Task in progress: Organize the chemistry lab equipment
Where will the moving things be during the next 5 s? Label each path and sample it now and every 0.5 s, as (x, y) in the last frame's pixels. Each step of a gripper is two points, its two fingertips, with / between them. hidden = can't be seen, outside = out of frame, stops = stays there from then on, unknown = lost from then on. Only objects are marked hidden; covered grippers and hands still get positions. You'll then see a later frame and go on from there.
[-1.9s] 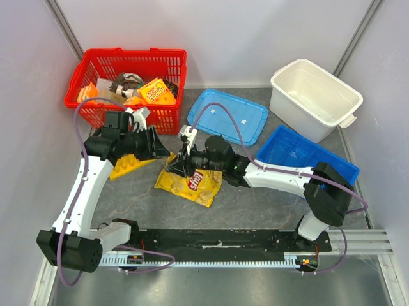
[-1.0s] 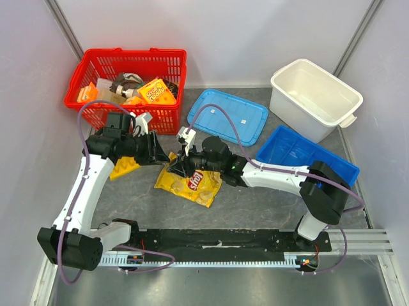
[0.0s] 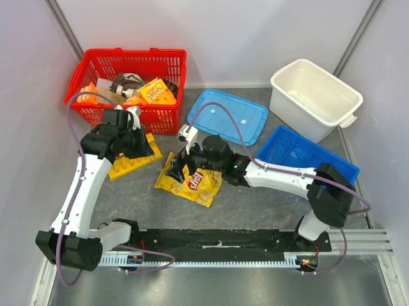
clear glass test tube: (158, 161) (129, 142) (125, 138) (125, 138) (127, 137) (130, 136) (133, 137) (134, 139) stops
robot's left gripper: (149, 153)/(151, 153) (121, 140)/(123, 139) (117, 132)/(119, 131) (118, 130)/(121, 129) (119, 134)/(121, 133) (121, 134)/(124, 133) (124, 136)/(126, 135) (124, 139)/(128, 137) (123, 139)/(129, 137) (97, 137)/(102, 132) (86, 173)/(88, 168)
robot's right gripper: (165, 173)/(177, 156) (178, 165)/(191, 148) (183, 164)/(196, 147) (184, 161)/(197, 144) (185, 161)/(198, 144) (185, 161)/(198, 144) (185, 161)/(198, 144) (185, 162)/(198, 144) (185, 162)/(198, 144) (187, 163)/(200, 146) (188, 165)/(202, 149)

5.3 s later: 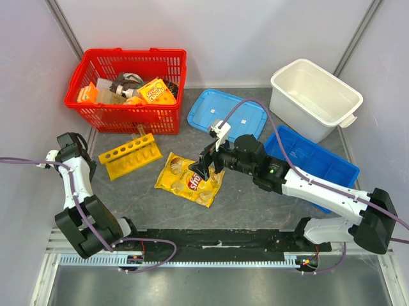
clear plastic pipette: hidden hidden hidden hidden hidden (99, 187) (107, 148) (137, 123) (177, 131) (212, 137) (245, 143)
robot's left gripper: (89, 181)/(90, 176) (94, 184)/(94, 181) (101, 186)/(102, 183) (104, 187)/(105, 182) (105, 188)/(106, 184) (104, 189)/(104, 189) (92, 156)/(92, 156) (144, 132)/(144, 132) (182, 144)/(182, 144) (188, 145)/(188, 145) (185, 142)/(192, 148)
robot's right gripper: (189, 166)/(203, 150) (189, 166)/(203, 150) (189, 166)/(202, 151) (186, 165)/(200, 149) (183, 166)/(197, 150) (182, 167)/(196, 151) (185, 163)/(200, 148) (183, 143)/(201, 130) (181, 134)/(193, 127) (185, 131)/(185, 131) (247, 122)/(247, 122)

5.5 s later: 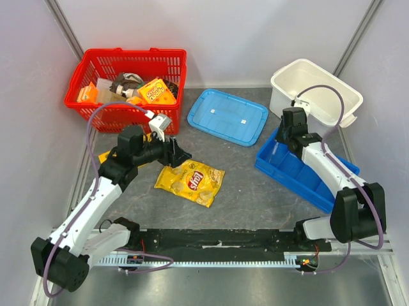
light blue lid: (228, 117) (228, 117) (228, 117) (228, 117) (228, 117) (227, 118) (228, 119) (229, 109) (231, 103) (224, 101) (217, 97)
robot's left gripper: (181, 150)/(191, 155) (180, 149)/(190, 155) (175, 146)/(186, 152) (155, 141)/(168, 146) (149, 140)/(162, 144) (148, 140)/(160, 143) (149, 139)/(160, 140) (152, 139)/(163, 138) (158, 132)/(170, 131) (173, 115)/(187, 115) (194, 105)/(207, 106)
robot's right gripper: (280, 135)/(280, 135) (277, 145)/(280, 145) (263, 131)/(270, 131) (228, 130)/(235, 124) (222, 140)/(228, 133) (222, 140)/(224, 135) (218, 138)/(218, 138) (217, 127)/(217, 127) (218, 119)/(218, 119) (220, 111)/(220, 111) (206, 121)/(206, 121)

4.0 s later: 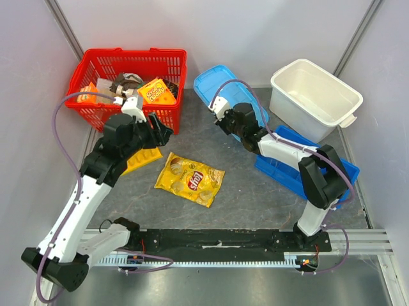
light blue lid: (231, 104) (224, 100) (216, 97) (209, 99) (207, 116) (210, 130) (214, 126) (232, 111) (281, 88) (317, 73) (323, 78)
robot's left gripper: (159, 132)/(172, 130) (175, 114)/(189, 113) (194, 104)/(207, 105) (193, 110)/(196, 111) (186, 125)/(188, 126) (189, 136)/(191, 138) (190, 137)/(192, 139) (178, 126)/(191, 133) (177, 133)/(188, 141) (179, 145)/(189, 153) (180, 145)/(190, 153)
robot's right gripper: (219, 119)/(219, 119) (219, 111)/(219, 111) (204, 122)/(204, 122) (198, 135)/(207, 122) (235, 107)/(250, 88) (237, 123)/(241, 105) (238, 124)/(238, 122) (258, 93)/(261, 90) (305, 60)/(309, 58) (314, 64)/(317, 61) (308, 70)/(309, 67)

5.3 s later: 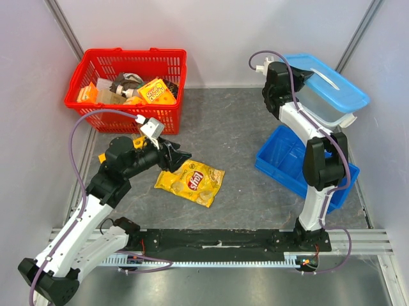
light blue lid: (325, 83) (325, 86) (321, 86) (318, 89) (318, 91) (318, 91) (317, 91) (311, 92) (301, 92) (284, 90) (283, 90)
white plastic bin: (314, 100) (314, 100) (314, 100) (314, 100) (313, 101) (313, 101) (312, 101) (308, 101) (299, 101) (282, 99) (282, 99)
robot's left gripper: (181, 145)/(190, 154) (180, 145)/(190, 154) (180, 145)/(190, 154) (180, 145)/(190, 154) (181, 144)/(190, 152) (188, 129)/(197, 136) (194, 120)/(204, 126) (196, 119)/(205, 124) (198, 110)/(207, 112) (207, 102)/(215, 104) (214, 91)/(222, 92)
robot's right gripper: (311, 75)/(313, 72) (308, 83)/(309, 80) (303, 85)/(304, 82) (292, 91)/(297, 83) (282, 96)/(290, 87) (280, 88)/(295, 77) (284, 97)/(292, 88) (283, 98)/(287, 92) (273, 101)/(276, 95) (256, 110)/(260, 97) (254, 101)/(268, 85)

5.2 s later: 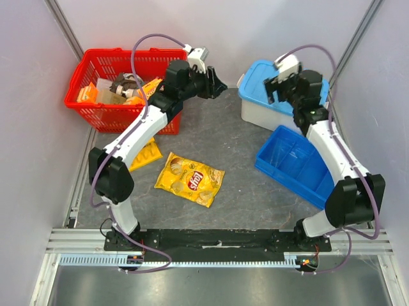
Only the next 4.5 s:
light blue lid: (283, 90) (282, 90) (279, 89) (275, 88) (275, 88) (275, 88) (270, 87) (264, 86) (270, 87) (279, 88)
white plastic bin: (282, 99) (282, 98) (279, 98) (274, 97) (274, 97) (274, 97) (269, 96) (263, 95) (268, 96) (278, 97)
robot's left gripper: (219, 85)/(227, 87) (233, 92)/(240, 94) (242, 85)/(250, 88) (252, 93)/(258, 96) (252, 94)/(259, 96) (252, 94)/(259, 96) (252, 94)/(259, 96) (252, 94)/(259, 96) (251, 95)/(258, 97) (235, 81)/(247, 84)
robot's right gripper: (267, 87)/(286, 77) (313, 91)/(332, 96) (304, 92)/(321, 94) (299, 92)/(317, 95) (306, 95)/(322, 103) (301, 96)/(311, 107) (302, 95)/(310, 103) (297, 93)/(304, 95) (300, 92)/(305, 93) (317, 89)/(322, 89)

